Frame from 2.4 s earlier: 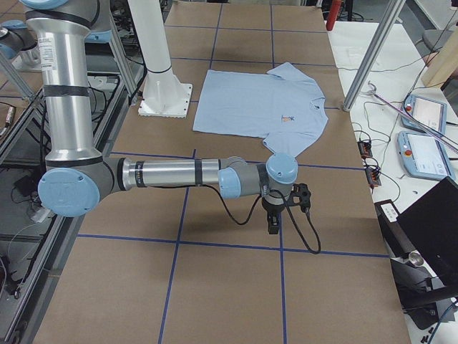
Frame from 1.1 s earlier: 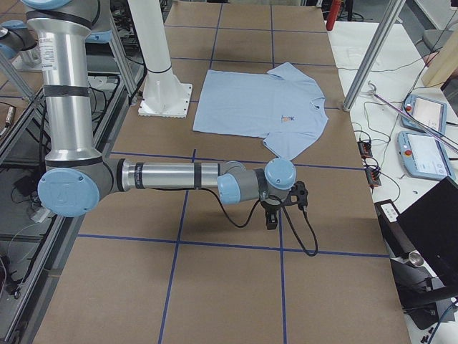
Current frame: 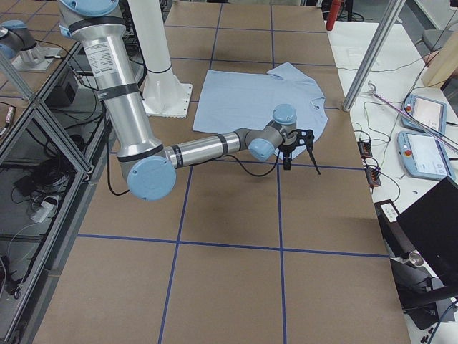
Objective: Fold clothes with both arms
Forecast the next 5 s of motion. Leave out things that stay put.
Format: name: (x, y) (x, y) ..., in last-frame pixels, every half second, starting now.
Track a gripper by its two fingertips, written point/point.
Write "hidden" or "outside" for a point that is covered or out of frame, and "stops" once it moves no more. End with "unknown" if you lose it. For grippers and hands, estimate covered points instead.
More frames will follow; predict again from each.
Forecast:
robot's right gripper: (288, 151)/(288, 169) (297, 141)/(296, 157) (295, 149)/(293, 163) (292, 153)/(291, 163) (291, 155)/(290, 165) (290, 158)/(289, 161) (288, 150)/(288, 151) (291, 123)/(291, 123) (295, 113)/(295, 113) (293, 106)/(292, 110) (291, 89)/(288, 103)

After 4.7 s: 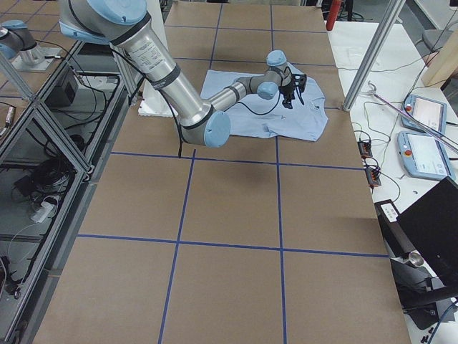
robot's left gripper: outside outside (273, 4)/(270, 8) (277, 30)/(276, 34) (284, 43)/(283, 48) (283, 52)/(283, 57) (283, 56)/(284, 60) (287, 57)/(288, 62) (288, 60)/(288, 64) stops
robot's right gripper: (293, 100)/(291, 108) (287, 86)/(284, 101) (267, 80)/(265, 97) (258, 79)/(256, 98) stops

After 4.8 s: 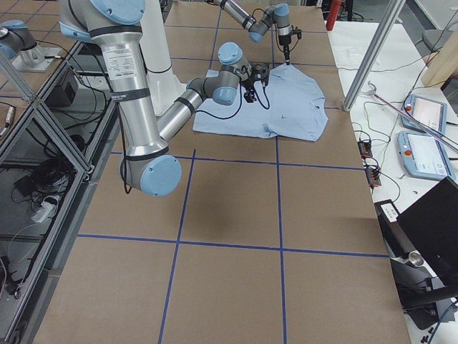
robot's left gripper: (287, 62)/(287, 66) (287, 64)/(287, 66) (288, 66)/(288, 66) (288, 69)/(288, 69) (286, 80)/(286, 80) (290, 82)/(290, 83) (287, 79)/(289, 80) (271, 69)/(273, 69) (267, 64)/(268, 65) stops
robot's right gripper: (257, 82)/(255, 100) (257, 82)/(255, 100) (257, 81)/(255, 100) (257, 81)/(255, 100) (257, 82)/(255, 100) (257, 82)/(255, 100) (257, 84)/(255, 102) (238, 93)/(232, 108) (205, 109)/(197, 121) (195, 123)/(187, 132) (196, 125)/(189, 132)

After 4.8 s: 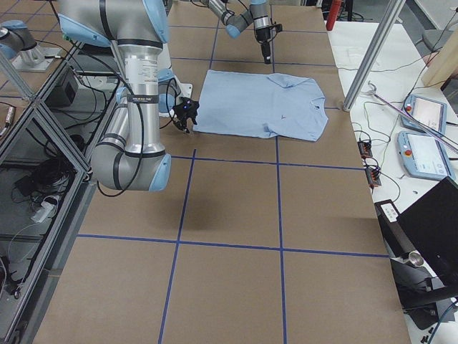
robot's left gripper: (267, 65)/(269, 65) (267, 65)/(269, 65) (266, 65)/(268, 65) (242, 68)/(245, 70) (221, 68)/(223, 72) (212, 70)/(214, 74) (210, 70)/(212, 75) (209, 71)/(212, 75) (209, 71)/(211, 75) (209, 72)/(209, 72) (205, 70)/(205, 70)
robot's right gripper: (196, 124)/(188, 133) (195, 127)/(192, 131) (195, 128)/(195, 128) (196, 125)/(196, 125) (196, 125)/(196, 125) (196, 125)/(196, 125) (196, 125)/(196, 125) (196, 125)/(196, 125) (196, 125)/(196, 125) (197, 123)/(197, 124) (194, 118)/(194, 118)

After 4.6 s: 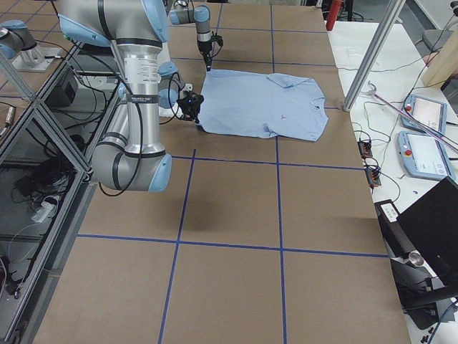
light blue t-shirt: (261, 105) (263, 105) (266, 105) (269, 105) (279, 105) (283, 106) (284, 106) stops
robot's left gripper: (209, 72)/(209, 72) (205, 70)/(205, 70) (207, 64)/(207, 64) (231, 60)/(231, 60) (262, 61)/(263, 61) (285, 61)/(285, 61) (296, 66)/(296, 66) (298, 68)/(298, 68) (298, 69)/(299, 70) (298, 68)/(300, 69) (290, 63)/(292, 64)
robot's right gripper: (198, 123)/(198, 123) (193, 118)/(193, 118) (202, 112)/(202, 112) (230, 105)/(230, 105) (269, 113)/(269, 113) (293, 123)/(293, 123) (302, 126)/(302, 126) (305, 128)/(305, 128) (307, 128)/(307, 128) (308, 119)/(307, 125) (284, 120)/(280, 129)

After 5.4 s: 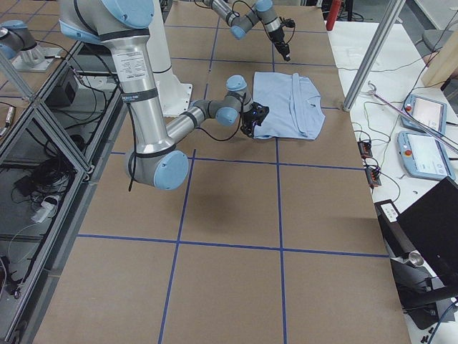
light blue t-shirt: (287, 106) (287, 106) (287, 106) (287, 106) (287, 106) (284, 107) (264, 114) (244, 121) (229, 126) stops
robot's left gripper: (286, 61)/(289, 61) (286, 60)/(288, 61) (286, 60)/(288, 61) (286, 60)/(288, 61) (286, 60)/(288, 61) (286, 60)/(288, 61) (286, 60)/(288, 61) (282, 58)/(285, 59) (271, 58)/(274, 57) (260, 62)/(264, 62) (250, 71)/(253, 73)
robot's right gripper: (260, 126)/(254, 136) (257, 130)/(250, 138) (260, 130)/(255, 137) (261, 131)/(255, 139) (260, 132)/(255, 138) (257, 131)/(257, 131) (245, 127)/(245, 127) (203, 127)/(203, 127) (178, 115)/(177, 118) (209, 97)/(201, 110) (250, 99)/(240, 114)

